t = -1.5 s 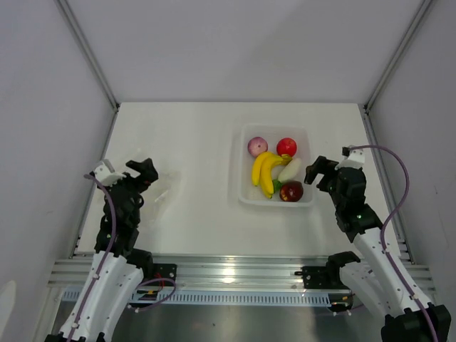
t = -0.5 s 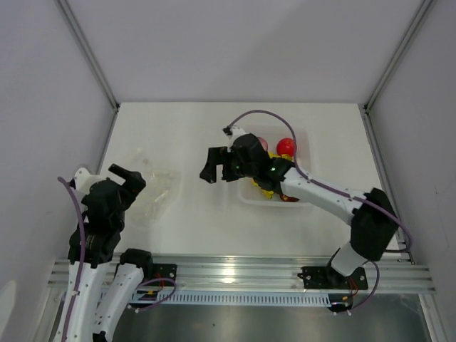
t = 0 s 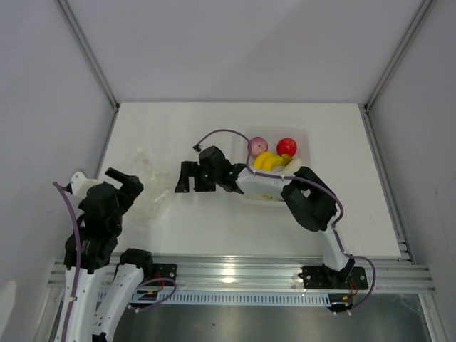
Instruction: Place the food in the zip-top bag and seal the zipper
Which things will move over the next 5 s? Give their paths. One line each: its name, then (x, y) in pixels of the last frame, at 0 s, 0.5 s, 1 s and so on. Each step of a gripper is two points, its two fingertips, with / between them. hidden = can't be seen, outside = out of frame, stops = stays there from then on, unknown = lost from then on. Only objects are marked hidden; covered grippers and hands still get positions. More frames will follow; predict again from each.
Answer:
clear zip-top bag: (150, 187) (152, 186) (154, 185) (178, 162) (199, 145) (200, 144) (201, 144) (202, 144) (208, 143) (211, 159) (209, 188)
robot's left gripper: (117, 198)/(135, 177) (122, 197)/(139, 178) (122, 197)/(140, 178) (125, 188)/(146, 175) (140, 182)/(160, 170) (145, 172)/(163, 156) (158, 157)/(170, 142) (170, 137)/(179, 127) (185, 144)/(192, 135) (212, 173)/(214, 172) (211, 205)/(217, 201)
robot's right gripper: (176, 190)/(195, 189) (156, 190)/(172, 192) (167, 190)/(169, 191) (204, 156)/(206, 156) (215, 129)/(233, 129) (245, 158)/(265, 153) (270, 189)/(290, 186) (278, 192)/(298, 191) (275, 190)/(296, 189) (280, 192)/(299, 193) (258, 205)/(278, 206)

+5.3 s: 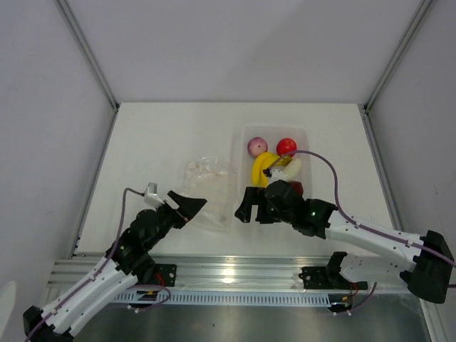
clear zip-top bag: (207, 194) (207, 194) (207, 194) (206, 193) (203, 191) (201, 185) (190, 180) (184, 183) (178, 184) (174, 178) (186, 182)
robot's left gripper: (195, 209)/(205, 200) (176, 213)/(193, 205) (166, 196)/(186, 191) (150, 204)/(169, 193) (146, 208)/(164, 196) (144, 210)/(161, 198) (153, 210)/(168, 202) (165, 204)/(182, 196) (175, 202)/(183, 198) (162, 184)/(162, 184) (190, 188)/(190, 188)
robot's right gripper: (237, 213)/(258, 212) (234, 210)/(255, 210) (223, 221)/(244, 220) (202, 220)/(221, 207) (205, 217)/(217, 204) (205, 199)/(205, 199) (195, 182)/(195, 182) (191, 189)/(191, 189) (189, 186)/(189, 186) (194, 181)/(194, 181) (199, 179)/(199, 179)

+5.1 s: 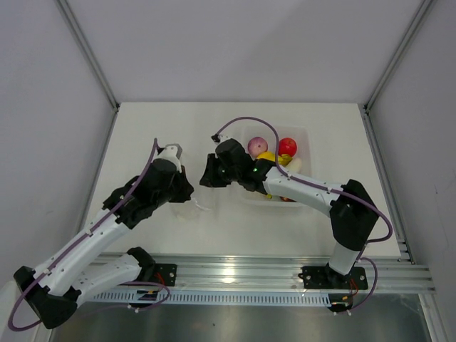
clear zip-top bag: (191, 184) (194, 181) (196, 181) (198, 181) (199, 181) (200, 181) (200, 181) (200, 182) (203, 185) (206, 185) (212, 185)
yellow banana bunch: (266, 172) (266, 172) (266, 172) (266, 172) (266, 172) (266, 172) (265, 172) (266, 170) (263, 158) (247, 164) (229, 164)
white radish with green leaves: (288, 172) (288, 172) (288, 172) (288, 172) (288, 173) (288, 174) (288, 172) (287, 170) (284, 164) (279, 163) hidden
robot's left gripper: (192, 189)/(192, 189) (193, 185)/(193, 185) (197, 184)/(197, 184) (198, 184)/(198, 184) (200, 185)/(200, 185) (200, 185)/(200, 185) (200, 185)/(200, 185) (200, 187)/(200, 187) (203, 189)/(203, 189) (206, 189)/(206, 189) (209, 188)/(209, 188)
robot's right gripper: (201, 182)/(203, 182) (201, 184)/(219, 182) (234, 161)/(259, 163) (267, 149)/(285, 163) (269, 151)/(280, 165) (270, 150)/(278, 162) (273, 156)/(275, 159) (272, 152)/(274, 154) (263, 136)/(265, 138) (252, 141)/(253, 143) (240, 140)/(240, 142)

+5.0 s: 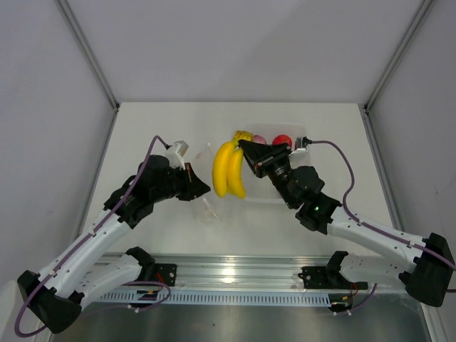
clear zip-top bag: (212, 185) (213, 186) (217, 186) (221, 185) (222, 187) (222, 190) (214, 190) (222, 187) (222, 187) (218, 189) (216, 191)
yellow banana bunch: (229, 164) (224, 159) (220, 162) (224, 166) (224, 172) (222, 179) (221, 186) (224, 192) (222, 194) (217, 195) (214, 197)
clear plastic tray: (275, 163) (275, 163) (275, 163) (275, 163) (276, 163) (276, 163) (276, 163) (285, 165) stops
dark red apple: hidden hidden hidden hidden hidden (292, 186) (292, 186) (298, 186) (302, 185) stops
robot's right gripper: (241, 141)/(241, 143) (237, 134)/(236, 136) (233, 137)/(232, 139) (235, 143)/(236, 145) (220, 148)/(222, 149) (217, 161)/(221, 161) (210, 172)/(230, 169) (220, 175)/(224, 174) (216, 182)/(233, 175) (231, 182)/(248, 178) (236, 204)/(251, 198)

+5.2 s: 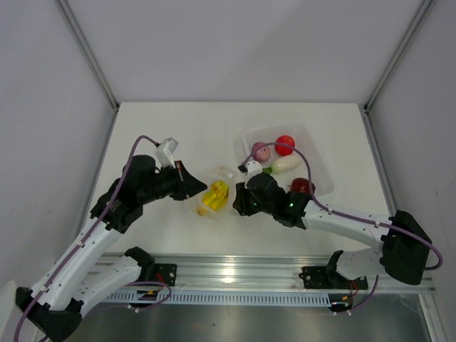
clear zip-top bag: (215, 192) (212, 177) (211, 186) (211, 191) (212, 192) (213, 193) (213, 194) stops
yellow banana bunch: (214, 197) (216, 189) (212, 203) (211, 209) (210, 210) (210, 211) (210, 212) stops
white radish with green leaves: (284, 165) (284, 165) (284, 165) (283, 165) (283, 165) (283, 165) (283, 165) (282, 165) (272, 161) (245, 161) (224, 174)
robot's right gripper: (234, 204)/(238, 202) (211, 160)/(211, 160) (218, 184)/(218, 184) (220, 186)/(239, 180) (279, 147)/(303, 153) (286, 151)/(303, 164) (284, 150)/(297, 166) (283, 161)/(289, 168) (270, 150)/(280, 158) (240, 160)/(252, 159) (216, 171)/(228, 166)

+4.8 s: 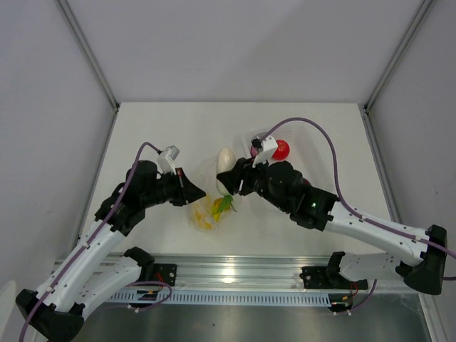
clear zip-top bag: (213, 194) (219, 201) (229, 207) (228, 205) (228, 203) (221, 204) (216, 204) stops
yellow banana bunch: (210, 212) (217, 217) (228, 223) (226, 224) (226, 223) (218, 223) (213, 223) stops
white radish with green leaves: (226, 175) (222, 173) (227, 173) (225, 198) (223, 206) (213, 210) (208, 211) stops
robot's left gripper: (205, 193)/(205, 193) (209, 196)/(209, 196) (217, 200)/(217, 200) (219, 197)/(219, 197) (218, 199)/(218, 199) (209, 200)/(209, 200) stops
robot's right gripper: (221, 173)/(232, 169) (215, 174)/(226, 167) (219, 175)/(230, 166) (218, 183)/(238, 165) (223, 172)/(247, 160) (265, 154)/(292, 157) (296, 163)/(321, 174) (296, 168)/(319, 178) (290, 177)/(313, 186) (287, 184)/(310, 192) (288, 186)/(307, 193)

